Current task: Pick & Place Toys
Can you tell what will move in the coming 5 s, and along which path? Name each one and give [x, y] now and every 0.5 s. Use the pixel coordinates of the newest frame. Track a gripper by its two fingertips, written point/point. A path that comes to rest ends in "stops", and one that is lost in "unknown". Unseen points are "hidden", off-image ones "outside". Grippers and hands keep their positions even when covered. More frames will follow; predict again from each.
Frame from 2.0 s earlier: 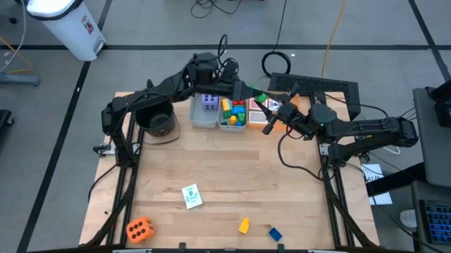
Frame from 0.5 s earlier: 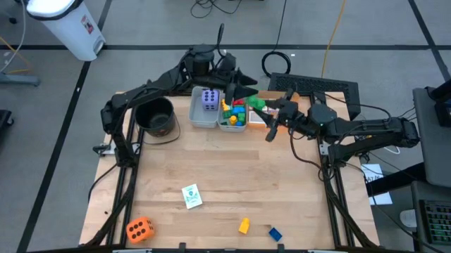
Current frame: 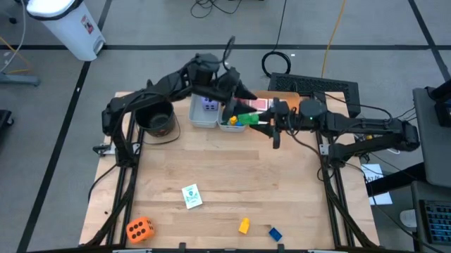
green toy block: [248, 119] [249, 118] [249, 118] [249, 118] [249, 118] [250, 118] [251, 117] [251, 108] [249, 104] [244, 106] [236, 102]
robot's left gripper: [257, 98]/[256, 110] [251, 111]/[251, 124] [249, 111]/[250, 124] [249, 112]/[250, 122] [249, 114]/[250, 120] [250, 114]/[250, 119] [251, 112]/[251, 118] [250, 105]/[251, 110] [251, 98]/[253, 103] [242, 106]/[245, 109] [231, 101]/[235, 103]
robot's right gripper: [250, 124]/[250, 118] [251, 125]/[251, 119] [251, 125]/[251, 120] [251, 125]/[251, 119] [251, 125]/[251, 119] [251, 125]/[251, 119] [251, 127]/[250, 118] [256, 121]/[256, 108] [268, 116]/[271, 104] [268, 121]/[271, 111] [259, 123]/[262, 117]

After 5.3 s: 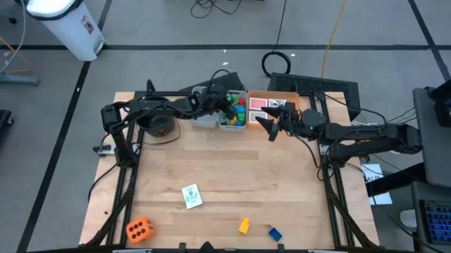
robot's left gripper: [230, 98]/[233, 101] [233, 101]/[237, 104] [236, 102]/[240, 104] [235, 103]/[240, 106] [236, 99]/[241, 102] [236, 99]/[245, 103] [231, 80]/[239, 84] [199, 52]/[204, 60] [174, 80]/[177, 89] [201, 128]/[201, 139] [196, 164]/[195, 178]
robot's right gripper: [255, 117]/[261, 108] [259, 113]/[267, 104] [264, 114]/[270, 104] [263, 117]/[269, 107] [263, 118]/[269, 107] [263, 118]/[269, 107] [263, 117]/[269, 107] [264, 117]/[269, 107] [263, 120]/[268, 109] [264, 121]/[268, 111] [252, 149]/[252, 139]

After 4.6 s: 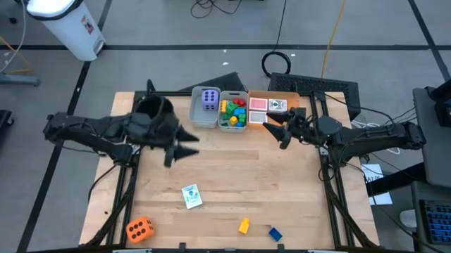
robot's left gripper: [201, 139]/[200, 151] [196, 165]/[194, 179] [195, 162]/[194, 176] [195, 161]/[194, 175] [195, 159]/[195, 173] [188, 167]/[187, 181] [166, 209]/[166, 222] [144, 224]/[150, 235] [133, 220]/[140, 233] [136, 211]/[139, 225] [133, 205]/[135, 219]
robot's right gripper: [263, 123]/[266, 114] [245, 161]/[246, 149] [247, 218]/[243, 202] [260, 230]/[255, 216] [271, 245]/[272, 230] [264, 229]/[265, 214] [252, 201]/[251, 186] [252, 202]/[251, 188] [257, 207]/[256, 193] [247, 212]/[246, 198] [246, 212]/[246, 197]

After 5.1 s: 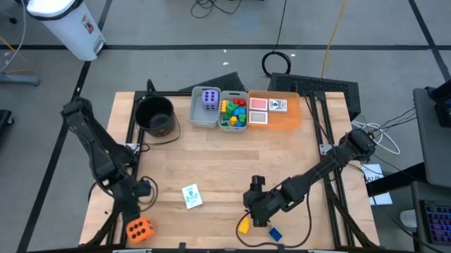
large orange die: [140, 230] [140, 230] [140, 230] [141, 233] [141, 235] [140, 234] [141, 227] [152, 215] [167, 201] [184, 167] [196, 132]
robot's left gripper: [134, 206]/[136, 218] [134, 216]/[136, 227] [139, 217]/[139, 230] [141, 222]/[141, 233] [140, 224]/[140, 233] [139, 225]/[139, 231] [140, 219]/[140, 224] [147, 209]/[148, 214] [162, 195]/[163, 198] [181, 165]/[181, 167] [188, 129]/[190, 130]
robot's right gripper: [245, 210]/[245, 196] [241, 203]/[242, 189] [237, 203]/[238, 189] [236, 205]/[237, 191] [237, 207]/[238, 193] [237, 205]/[237, 191] [236, 203]/[237, 190] [237, 203]/[237, 189] [238, 200]/[238, 186] [241, 182]/[243, 169] [243, 155]/[248, 145]

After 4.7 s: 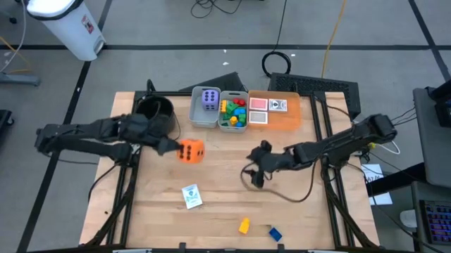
large orange die: [190, 151] [200, 119] [206, 105] [207, 109] [209, 112] [210, 114] [209, 115] [208, 115] stops
robot's left gripper: [183, 147]/[184, 148] [193, 115]/[195, 117] [198, 100]/[202, 101] [200, 104]/[204, 104] [201, 107]/[205, 107] [205, 109]/[208, 109] [204, 111]/[208, 111] [202, 111]/[206, 111] [200, 110]/[207, 110] [201, 109]/[210, 109] [195, 104]/[205, 103]
robot's right gripper: [243, 171]/[246, 159] [243, 150]/[248, 141] [247, 145]/[251, 134] [255, 139]/[259, 128] stops

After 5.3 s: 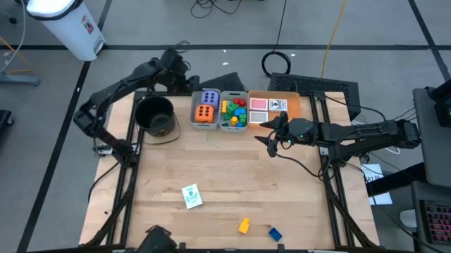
robot's left gripper: [194, 92]/[202, 91] [196, 49]/[198, 54] [214, 91]/[217, 99] [217, 113]/[220, 122] [217, 129]/[219, 139] [195, 149]/[193, 163] [188, 163]/[183, 176] [184, 160]/[179, 171] [186, 153]/[182, 164] [188, 148]/[184, 158] [188, 148]/[187, 159]
robot's right gripper: [255, 136]/[259, 125] [255, 136]/[259, 125] [255, 136]/[259, 125] [255, 136]/[259, 125] [255, 136]/[259, 125] [255, 136]/[259, 125] [254, 135]/[259, 124] [252, 121]/[254, 113] [254, 118]/[255, 110] [248, 137]/[249, 128] [245, 202]/[249, 190]

